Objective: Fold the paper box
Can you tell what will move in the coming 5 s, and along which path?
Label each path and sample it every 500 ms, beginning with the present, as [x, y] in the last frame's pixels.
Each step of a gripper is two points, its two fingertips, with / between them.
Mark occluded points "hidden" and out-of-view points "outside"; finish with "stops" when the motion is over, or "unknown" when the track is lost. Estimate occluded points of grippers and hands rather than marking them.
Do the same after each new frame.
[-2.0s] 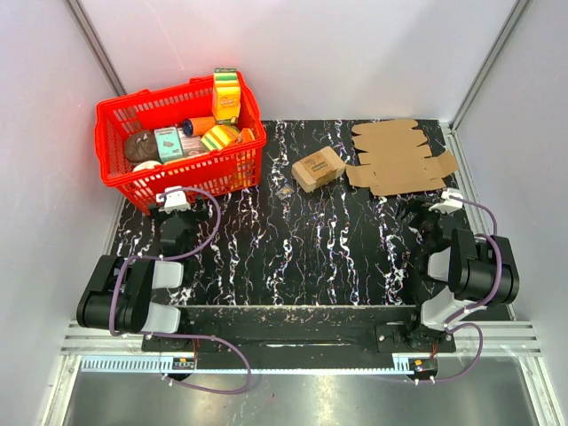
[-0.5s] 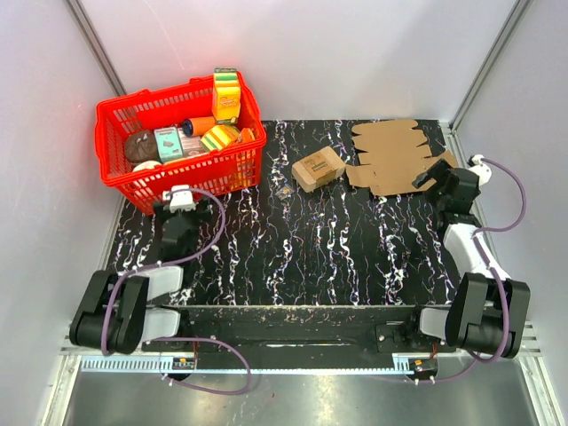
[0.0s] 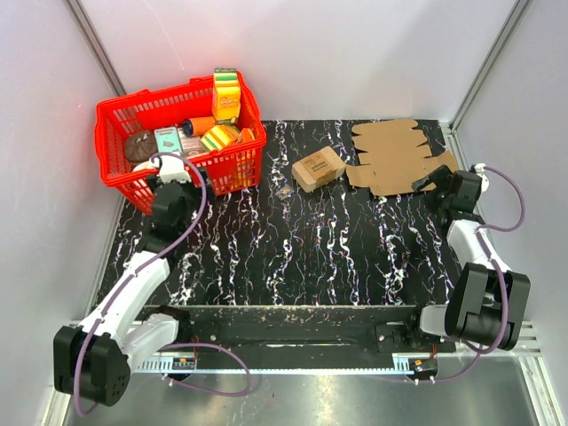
flat cardboard box blank: [397, 158] [397, 158] [397, 158] [397, 158] [397, 158] [399, 154] [406, 142] [439, 93] [406, 114] [342, 174] [309, 230]
robot's left gripper: [172, 182]/[204, 177] [171, 187]/[205, 184] [182, 191]/[214, 191] [183, 191]/[216, 191] [184, 191]/[216, 191] [185, 192]/[217, 192] [185, 192]/[217, 193] stops
robot's right gripper: [416, 184]/[433, 206] [409, 195]/[417, 218] [409, 189]/[414, 209] [409, 182]/[411, 198] [407, 182]/[407, 192] [406, 187]/[406, 187] [418, 158]/[418, 158] [455, 100]/[455, 100] [413, 127]/[413, 127] [366, 177]/[366, 177] [332, 232]/[332, 232]

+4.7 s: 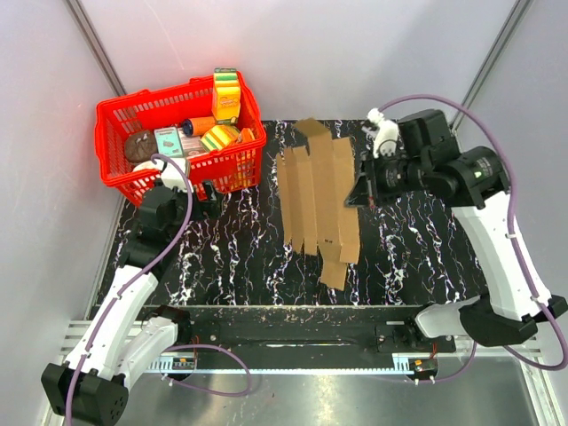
flat cardboard box blank: [319, 200] [301, 257] [305, 251] [309, 250] [314, 254] stops
robot's left gripper: [189, 193]/[220, 194] [191, 193]/[222, 194] [192, 193]/[223, 194] [194, 193]/[224, 195] [195, 194]/[225, 196] [223, 204]/[251, 214] [264, 224]/[284, 243] [281, 243]/[298, 267] stops
robot's right gripper: [347, 203]/[347, 203] [331, 247]/[331, 247] [342, 242]/[342, 242] [334, 226]/[346, 222] [350, 208]/[369, 210] [365, 229]/[383, 243] [374, 247]/[389, 266] [377, 267]/[389, 285] [372, 266]/[382, 281] [368, 268]/[373, 277] [373, 263]/[374, 264]

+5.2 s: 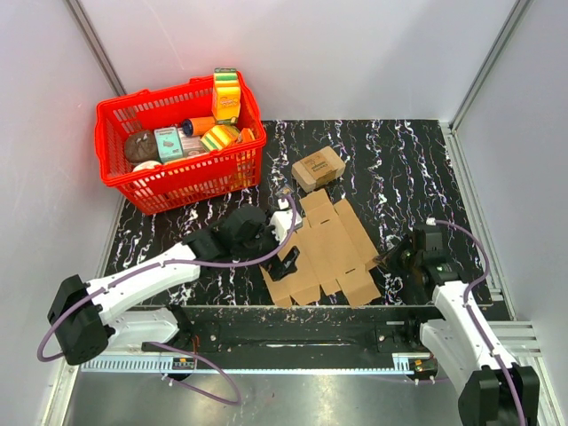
flat cardboard box blank: [318, 251] [315, 248] [304, 240] [301, 240] [299, 240] [295, 248] [293, 252] stops
robot's left gripper: [281, 242]/[296, 267] [272, 198]/[293, 217] [267, 175]/[288, 192] [265, 171]/[286, 187] [259, 166]/[279, 182] [260, 170]/[276, 190] [258, 171]/[270, 195] [265, 175]/[271, 201] [268, 186]/[271, 202] [270, 194]/[271, 197] [271, 195]/[271, 195]
robot's right gripper: [376, 260]/[376, 260] [374, 246]/[374, 246] [361, 233]/[361, 233] [344, 226]/[344, 226] [345, 222]/[345, 222] [337, 234]/[337, 234] [338, 238]/[338, 238] [336, 240]/[336, 240] [337, 240]/[337, 240] [338, 240]/[338, 240] [335, 249]/[338, 230]

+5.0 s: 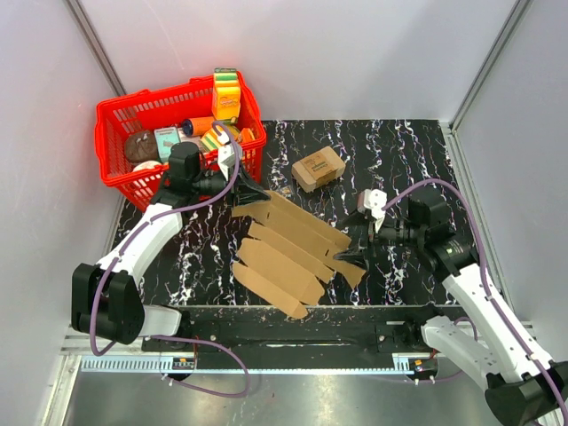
flat cardboard box blank: [292, 252] [296, 249] [296, 248] [297, 248] [297, 249] [297, 249] [297, 249] [298, 248] [299, 243] [296, 241] [294, 239]
robot's left gripper: [271, 195]/[271, 195] [271, 195]/[271, 195] [272, 196]/[272, 196] [273, 196]/[273, 196] [273, 196]/[273, 196] [273, 196]/[273, 196] [274, 195]/[274, 196] [282, 192]/[284, 195] [274, 185]/[277, 187] [272, 182]/[276, 185] [267, 181]/[274, 184]
robot's right gripper: [334, 255]/[339, 225] [332, 196]/[353, 178] [319, 196]/[334, 182] [319, 212]/[328, 199] [314, 211]/[321, 202] [311, 213]/[314, 208] [311, 211]/[311, 211] [310, 209]/[310, 209] [308, 203]/[308, 203] stops

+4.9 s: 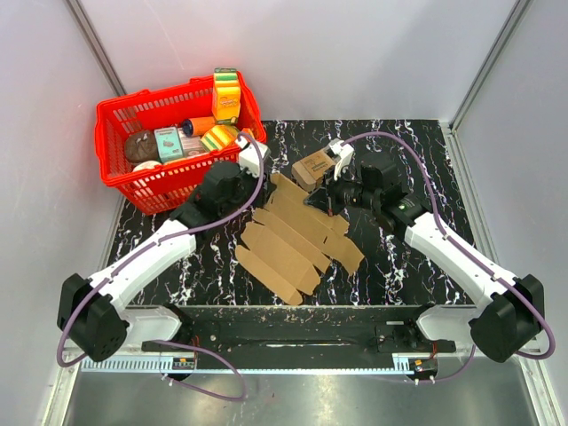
flat cardboard box blank: [294, 239] [293, 241] [292, 243] [289, 241] [288, 241] [288, 241] [290, 242] [298, 246] [310, 255] stops
robot's left gripper: [268, 181]/[274, 184] [269, 179]/[278, 184] [272, 181]/[275, 182] [275, 181]/[277, 183] [278, 184]/[282, 185] [282, 184]/[288, 186] [245, 178]/[270, 183] [252, 202]/[273, 215] [264, 215]/[279, 230] [268, 222]/[282, 236] [274, 230]/[282, 239]
robot's right gripper: [306, 201]/[306, 201] [306, 202]/[306, 202] [305, 203]/[305, 203] [304, 202]/[304, 202] [305, 202]/[305, 202] [306, 201]/[306, 201] [307, 201]/[307, 201] [311, 209]/[312, 209] [322, 218]/[323, 217] stops

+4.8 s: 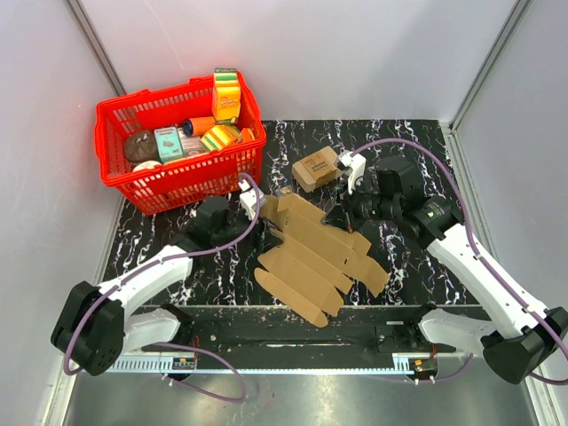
flat cardboard box blank: [314, 257] [314, 257] [313, 255] [313, 253] [311, 252] [309, 250] [306, 249] [305, 248] [305, 251] [304, 255] [308, 256]
robot's left gripper: [272, 228]/[283, 239] [276, 232]/[280, 237] [277, 230]/[281, 234] [278, 234]/[284, 238] [281, 226]/[288, 229] [274, 226]/[282, 226] [277, 228]/[281, 228] [280, 229]/[280, 228] [278, 229]/[281, 229] [252, 225]/[273, 224] [220, 206]/[246, 208]

